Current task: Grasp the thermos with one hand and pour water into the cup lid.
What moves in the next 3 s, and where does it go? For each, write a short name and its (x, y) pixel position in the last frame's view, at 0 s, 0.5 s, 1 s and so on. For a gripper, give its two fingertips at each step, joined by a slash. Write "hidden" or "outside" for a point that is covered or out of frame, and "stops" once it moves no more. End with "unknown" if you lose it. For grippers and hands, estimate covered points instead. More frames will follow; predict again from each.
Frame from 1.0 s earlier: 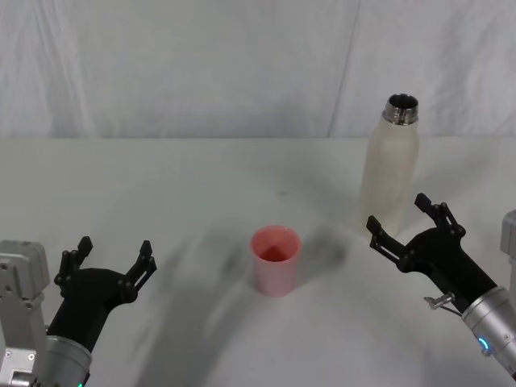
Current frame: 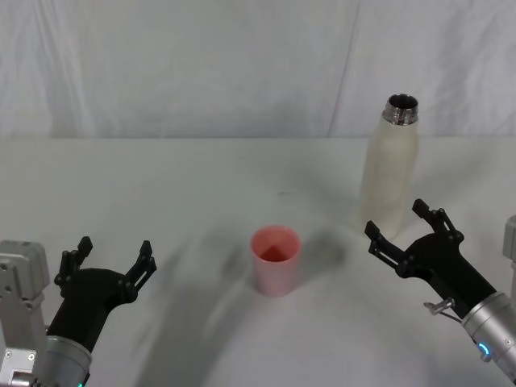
robot's right gripper: (368, 220)/(414, 201) (365, 224)/(409, 205) (361, 230)/(404, 210) stops

